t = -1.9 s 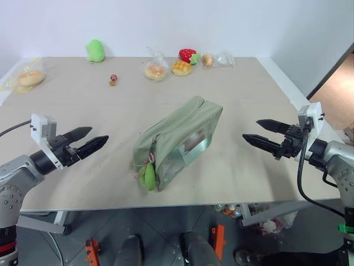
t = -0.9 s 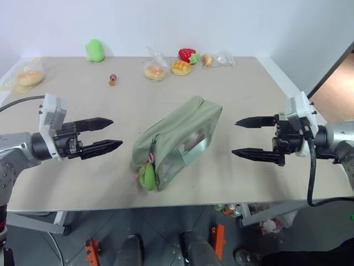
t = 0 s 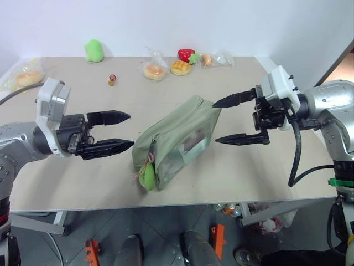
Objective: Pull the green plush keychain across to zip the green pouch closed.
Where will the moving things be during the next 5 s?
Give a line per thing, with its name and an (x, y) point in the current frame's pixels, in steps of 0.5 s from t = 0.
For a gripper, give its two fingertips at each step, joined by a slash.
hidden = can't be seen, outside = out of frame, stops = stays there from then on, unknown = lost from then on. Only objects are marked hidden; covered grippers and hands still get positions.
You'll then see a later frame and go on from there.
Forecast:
green zippered pouch: (177, 141) (177, 141) (174, 137) (183, 123) (183, 121) (180, 123) (177, 125) stops
green plush keychain: (148, 176) (149, 176) (142, 165) (141, 138) (137, 126) (132, 118) (127, 110) stops
left gripper: (131, 116)/(134, 142) (134, 110)/(139, 137) (133, 108)/(139, 134) (130, 105)/(138, 130) (126, 107)/(134, 130) (120, 109)/(129, 131) (115, 111)/(124, 131) (112, 117)/(121, 133) (110, 116)/(120, 131) (121, 115)/(129, 132) (117, 111)/(127, 124)
right gripper: (212, 106)/(215, 140) (195, 114)/(200, 143) (198, 121)/(195, 132) (203, 106)/(198, 114) (198, 104)/(193, 115) (191, 107)/(187, 121) (183, 110)/(180, 126) (215, 100)/(212, 118) (224, 109)/(220, 126) (222, 116)/(218, 128) (220, 121)/(216, 127)

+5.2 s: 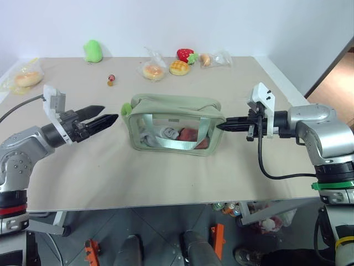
green plush keychain: (127, 110) (127, 110) (127, 110) (126, 110) (126, 107) (130, 91) (156, 70) (171, 82) (162, 98) (147, 88) (147, 88)
left gripper: (105, 107)/(118, 115) (107, 119)/(122, 124) (114, 116)/(128, 120) (119, 116)/(129, 118) (125, 112)/(126, 113) (128, 91)/(129, 93) (158, 62)/(159, 64) (177, 59)/(181, 70) (159, 66)/(169, 86) (136, 53)/(149, 70) (118, 79)/(130, 91)

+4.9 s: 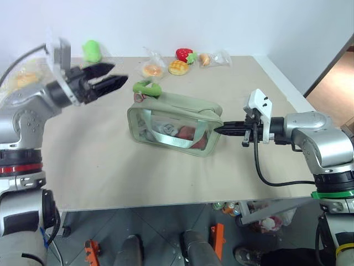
green zippered pouch: (175, 122) (175, 122) (175, 122) (176, 123) (178, 124) (180, 125) stops
green plush keychain: (147, 88) (147, 88) (147, 88) (147, 88) (147, 88) (147, 88) (145, 89) (144, 90) (144, 89) (161, 68) (162, 64)
left gripper: (115, 65)/(128, 77) (128, 104)/(137, 115) (135, 104)/(139, 109) (136, 107)/(138, 108) (137, 108)/(139, 109) stops
right gripper: (216, 127)/(213, 130) (216, 127)/(213, 130) (216, 128)/(213, 131) (206, 117)/(203, 124) (181, 91)/(177, 106) (158, 71)/(154, 93) (147, 75)/(143, 95) (145, 88)/(142, 100) (147, 89)/(145, 95) (167, 70)/(165, 75) (169, 65)/(167, 71)

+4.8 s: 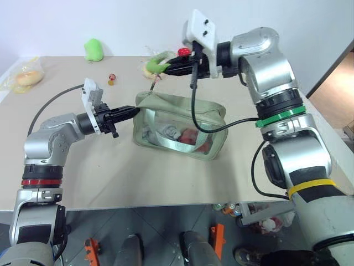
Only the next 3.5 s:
green plush keychain: (158, 64) (169, 63) (189, 74) (209, 85) (229, 97) (234, 118) hidden (235, 131)
right gripper: (164, 66)/(162, 71) (176, 65)/(174, 70) (195, 76)/(193, 81) (214, 87)/(212, 91) (232, 97)/(230, 102) (234, 117)/(233, 121) (230, 134)/(229, 138) (233, 127)/(229, 137)

